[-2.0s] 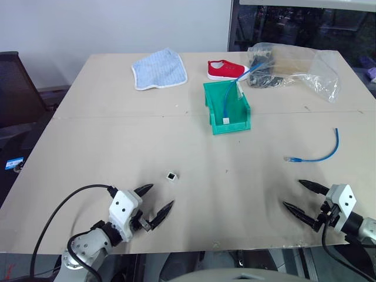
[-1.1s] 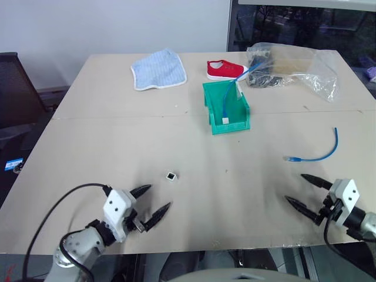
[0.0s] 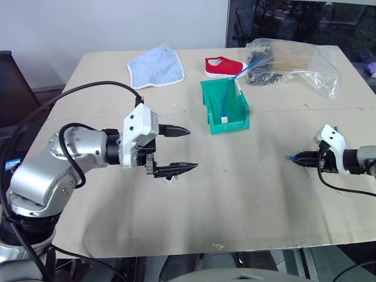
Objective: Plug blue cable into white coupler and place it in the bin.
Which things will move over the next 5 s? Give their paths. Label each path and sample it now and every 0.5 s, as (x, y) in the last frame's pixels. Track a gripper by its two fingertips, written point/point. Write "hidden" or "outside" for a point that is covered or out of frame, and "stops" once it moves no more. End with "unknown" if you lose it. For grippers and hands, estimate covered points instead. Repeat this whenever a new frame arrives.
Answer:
blue network cable: (322, 155) (283, 160) (263, 161) (263, 161) (262, 161) (264, 160) (277, 147) (289, 135) (292, 133) (300, 132) (295, 133)
left gripper: (191, 133)/(199, 164) (186, 135)/(192, 167) (193, 141)/(196, 172) (217, 148)/(218, 173) (228, 157)/(228, 176) (232, 162)/(232, 165) (245, 152)/(245, 156) (257, 143)/(258, 146) (220, 143)/(230, 151) (162, 142)/(186, 158) (160, 173)/(183, 188)
right gripper: (295, 155)/(293, 161) (251, 159)/(249, 167) (239, 155)/(235, 174) (274, 165)/(263, 188) (290, 167)/(277, 192) (289, 164)/(276, 187) (274, 151)/(267, 165) (260, 139)/(257, 142) (262, 137)/(260, 141) (271, 136)/(268, 140) (268, 137)/(265, 142)

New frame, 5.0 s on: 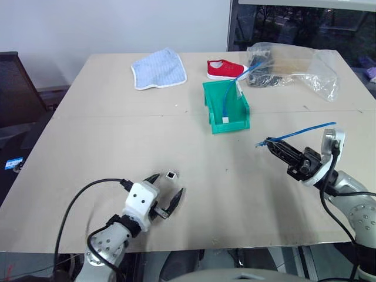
blue network cable: (295, 133) (295, 135) (289, 131) (248, 126) (248, 126) (244, 123) (241, 125) (239, 127) (243, 111) (252, 70) (207, 70)
white coupler: (172, 177) (170, 177) (183, 166) (220, 157) (222, 159) (222, 160) (221, 162) (219, 162) (221, 148) (226, 111) (206, 118)
left gripper: (160, 173)/(183, 188) (167, 173)/(180, 178) (180, 163)/(191, 167) (221, 154)/(224, 163) (222, 156)/(226, 167) (222, 157)/(226, 167) (221, 159)/(225, 169) (219, 159)/(223, 169) (210, 144)/(218, 157) (188, 109)/(205, 129) (178, 105)/(199, 121)
right gripper: (268, 137)/(265, 142) (267, 139)/(264, 143) (261, 138)/(258, 143) (222, 151)/(221, 156) (223, 150)/(223, 156) (222, 152)/(222, 158) (221, 153)/(222, 159) (219, 153)/(219, 159) (223, 137)/(222, 142) (231, 96)/(229, 101) (229, 62)/(216, 77)

